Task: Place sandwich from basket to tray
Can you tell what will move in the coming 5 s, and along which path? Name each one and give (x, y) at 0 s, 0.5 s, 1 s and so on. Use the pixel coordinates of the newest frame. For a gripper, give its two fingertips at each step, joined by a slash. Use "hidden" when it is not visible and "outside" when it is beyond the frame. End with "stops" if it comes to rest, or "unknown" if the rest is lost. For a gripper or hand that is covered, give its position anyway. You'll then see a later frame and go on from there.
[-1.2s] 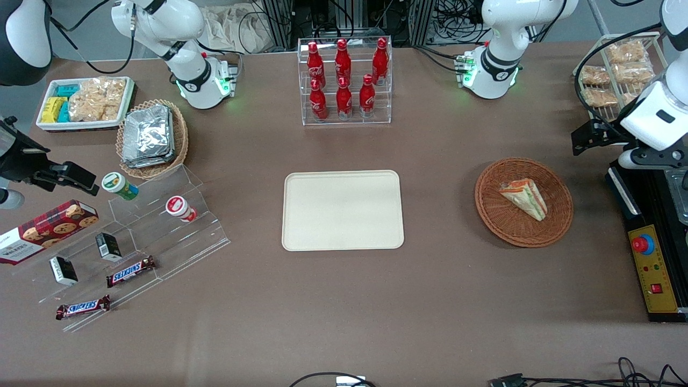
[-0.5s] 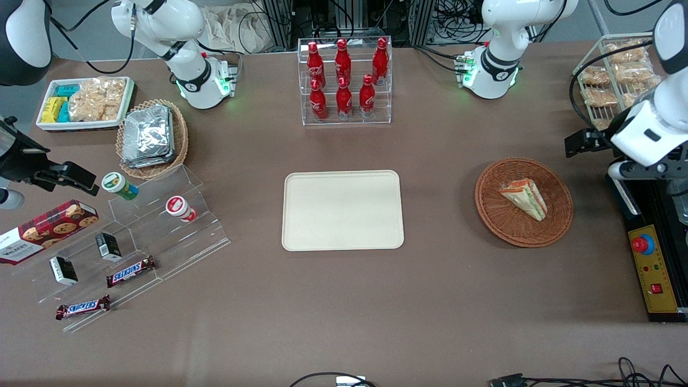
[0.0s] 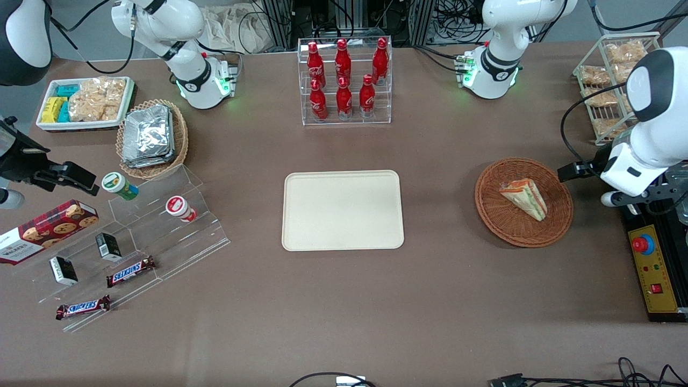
wrapped triangular sandwich: (526, 198) (526, 198) (526, 198) (526, 198) (526, 198) (526, 198) (533, 200) (505, 201) (468, 202) (429, 198) (401, 199)
gripper: (561, 178)/(598, 172) (545, 189)/(575, 177) (533, 197)/(557, 182) (521, 198)/(543, 182) (515, 198)/(535, 183) (518, 196)/(527, 190) (525, 197)/(532, 192) (522, 192)/(527, 190) (468, 188)/(474, 188) (425, 179)/(431, 179) (396, 182)/(401, 183)

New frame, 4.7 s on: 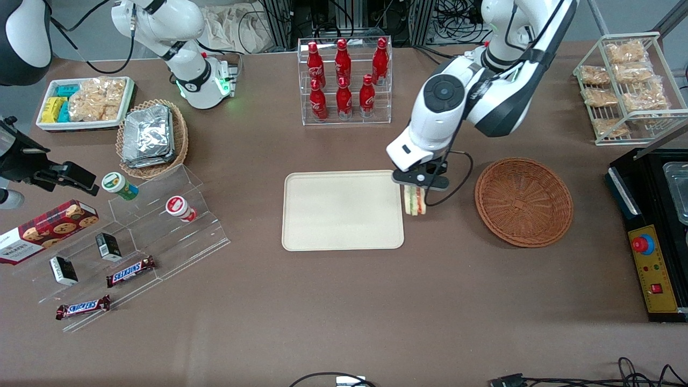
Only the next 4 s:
wrapped triangular sandwich: (414, 196) (394, 202) (380, 201) (380, 201) hidden (380, 201) stops
gripper: (411, 177)/(417, 178) (388, 187)/(394, 187) (378, 192)/(383, 193) (374, 193)/(386, 194) (373, 209)/(403, 206) (429, 232)/(461, 219) (477, 222)/(511, 209) (528, 199)/(567, 192) (576, 166)/(621, 165)

